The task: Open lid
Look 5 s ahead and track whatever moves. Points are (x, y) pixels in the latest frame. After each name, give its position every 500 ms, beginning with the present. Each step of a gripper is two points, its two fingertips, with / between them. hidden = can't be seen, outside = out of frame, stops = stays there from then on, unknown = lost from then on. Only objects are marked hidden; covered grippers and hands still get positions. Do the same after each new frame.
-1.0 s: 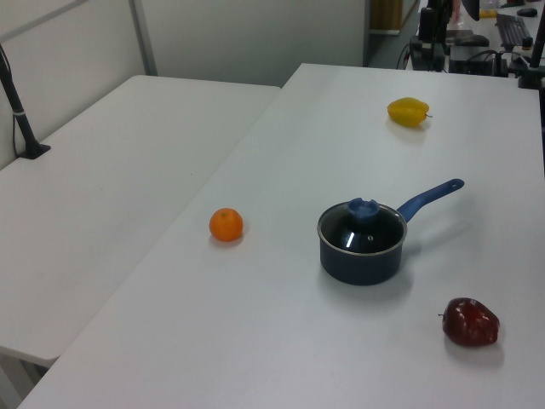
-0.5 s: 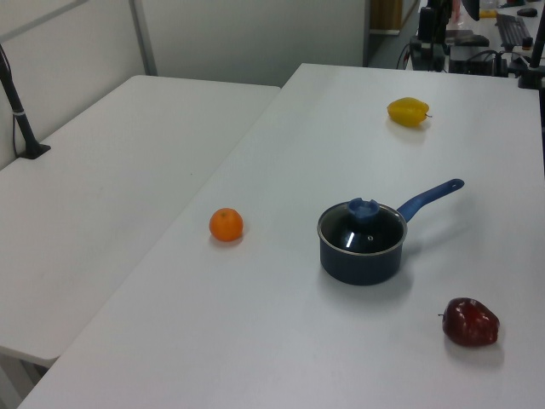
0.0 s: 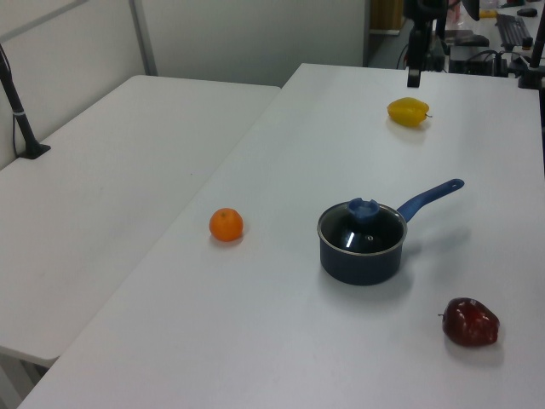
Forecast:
glass lid with blue knob: (362, 226) (362, 226) (362, 226) (362, 226) (362, 226) (362, 225) (362, 223) (363, 191) (368, 142) (384, 148) (379, 168)
gripper: (418, 73)/(412, 89) (394, 138)/(392, 159) (379, 178)/(379, 200) (370, 199)/(367, 222) (366, 200)/(360, 220) (363, 201)/(358, 218) (363, 203)/(359, 218) (364, 169)/(357, 183) (373, 117)/(362, 127) (385, 132)/(375, 142) (381, 151)/(371, 161)

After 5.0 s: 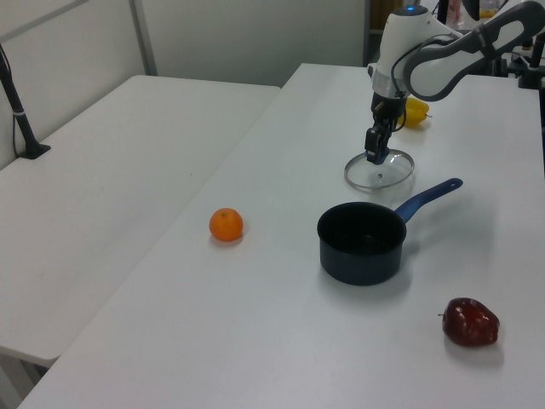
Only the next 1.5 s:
gripper: (381, 151)/(371, 161) (385, 153)/(376, 164) (391, 146)/(376, 162) (384, 115)/(370, 132)

